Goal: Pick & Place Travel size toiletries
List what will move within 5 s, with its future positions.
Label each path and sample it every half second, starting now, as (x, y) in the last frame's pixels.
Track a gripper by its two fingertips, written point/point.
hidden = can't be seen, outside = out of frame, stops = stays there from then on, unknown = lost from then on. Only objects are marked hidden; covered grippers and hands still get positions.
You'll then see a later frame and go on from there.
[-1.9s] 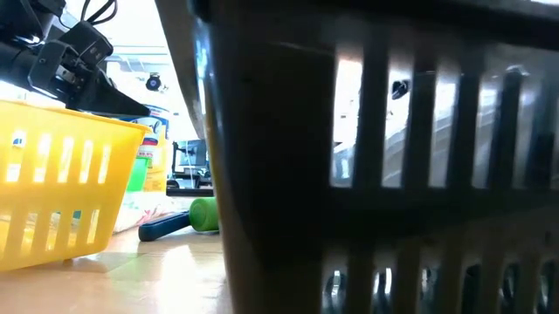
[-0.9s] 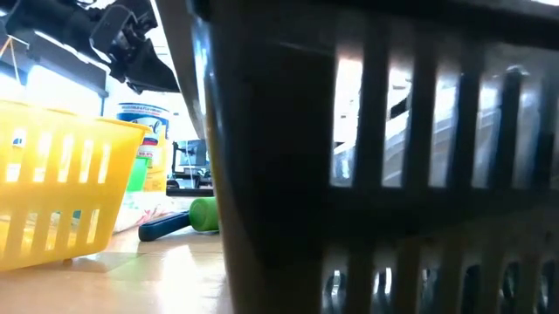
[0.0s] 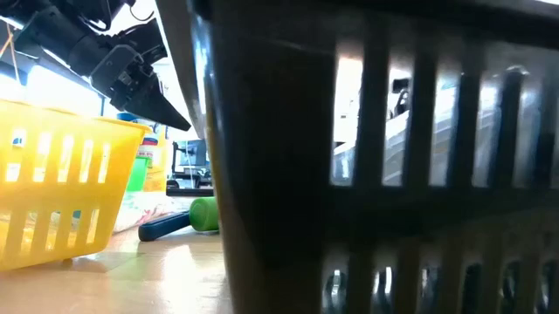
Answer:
robot's right gripper: (456, 205)/(452, 211) (474, 218)/(473, 227) (480, 225)/(478, 234) (456, 229)/(456, 229) (401, 160)/(401, 160) (338, 129)/(338, 129) (306, 109)/(306, 109) outside outside (511, 86)/(511, 87) (544, 138)/(544, 138)

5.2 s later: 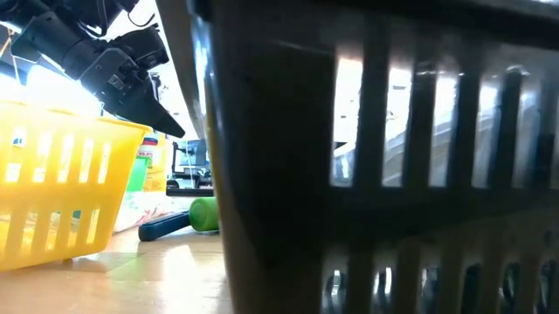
robot's left gripper: (185, 135)/(185, 135) (185, 136)/(185, 136) (184, 136)/(184, 136) (184, 136)/(184, 136) (185, 135)/(185, 135) (184, 136)/(184, 136) (195, 122)/(195, 122) (248, 116)/(248, 116) (293, 150)/(288, 152) (331, 165)/(330, 162) (333, 197)/(332, 200)
robot's right gripper: (547, 152)/(547, 152) (553, 178)/(553, 178) outside/(552, 180) (534, 115)/(519, 125) (424, 14)/(424, 14) (411, 37)/(411, 37) (417, 53)/(417, 53) (436, 25)/(436, 25) (446, 8)/(445, 8) (450, 16)/(449, 16) (449, 22)/(448, 23)

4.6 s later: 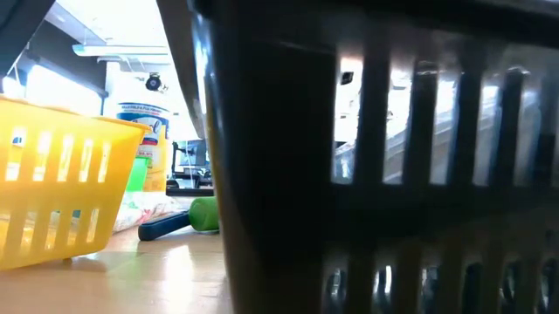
robot's left gripper: (334, 171)/(335, 170) (337, 203)/(336, 207) (340, 214)/(339, 219) (339, 214)/(338, 217) (323, 129)/(321, 128) (283, 76)/(286, 75) (272, 127)/(264, 132) (283, 159)/(272, 164) (273, 172)/(262, 175) (279, 178)/(261, 184) (276, 165)/(256, 172)
robot's right gripper: (449, 18)/(449, 18) (449, 22)/(448, 22) (448, 24)/(448, 24) (448, 27)/(448, 27) (448, 31)/(448, 32) stops

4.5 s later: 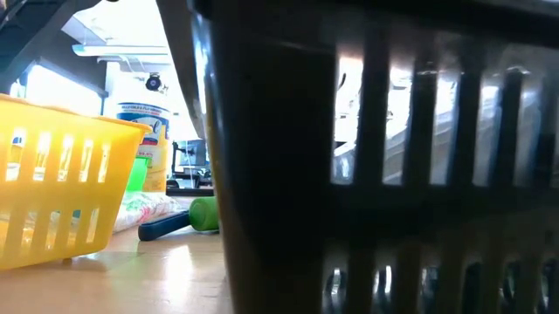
robot's left gripper: (279, 178)/(261, 184) (276, 165)/(256, 172) (234, 70)/(233, 70) (200, 11)/(199, 11) (202, 68)/(202, 68) (195, 95)/(195, 95) (194, 95)/(194, 95) (186, 104)/(186, 104) (215, 139)/(208, 140) (231, 157)/(195, 167) (226, 206)/(194, 213)
robot's right gripper: (448, 32)/(447, 32) (448, 32)/(447, 33) (448, 26)/(448, 26) (448, 21)/(448, 21) (432, 37)/(432, 37) (417, 57)/(417, 57) (411, 60)/(410, 60) (410, 58)/(410, 58) stops

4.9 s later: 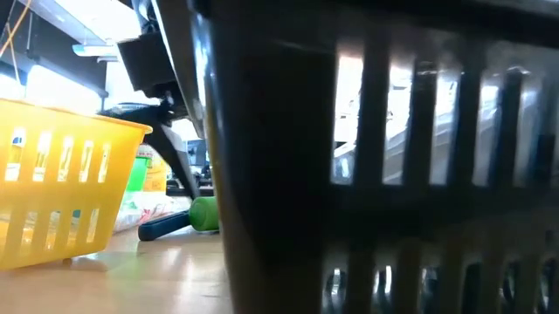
dark blue toothbrush: (177, 222) (176, 221) (185, 222) (176, 222) hidden (157, 96) hidden hidden hidden hidden hidden
robot's left gripper: (230, 202)/(197, 210) (225, 207)/(191, 215) (207, 229)/(172, 235) (187, 234)/(181, 235) (219, 149)/(214, 151) (148, 108)/(143, 109) (97, 160)/(92, 160) (92, 175)/(86, 176) (106, 176)/(97, 177) (116, 175)/(89, 179) (146, 120)/(120, 123)

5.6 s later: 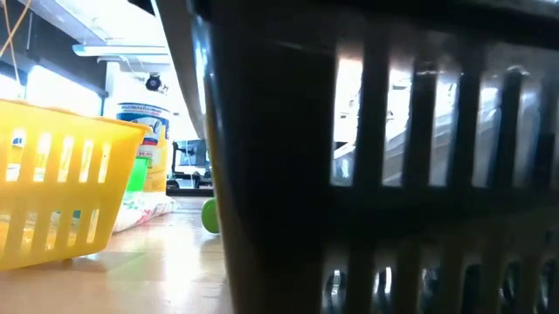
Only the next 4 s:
robot's left gripper: (202, 39)/(201, 39) (220, 22)/(220, 22) (210, 84)/(210, 84) (185, 74)/(185, 74) (170, 99)/(170, 99) (170, 101)/(170, 101) (166, 114)/(166, 114) stops
robot's right gripper: (413, 56)/(413, 57) (413, 57)/(412, 57) (412, 60)/(412, 60) (408, 66)/(408, 66) (393, 82)/(392, 82) (357, 127)/(357, 127) (331, 172)/(330, 171) (325, 208)/(328, 205) (323, 230)/(325, 225)

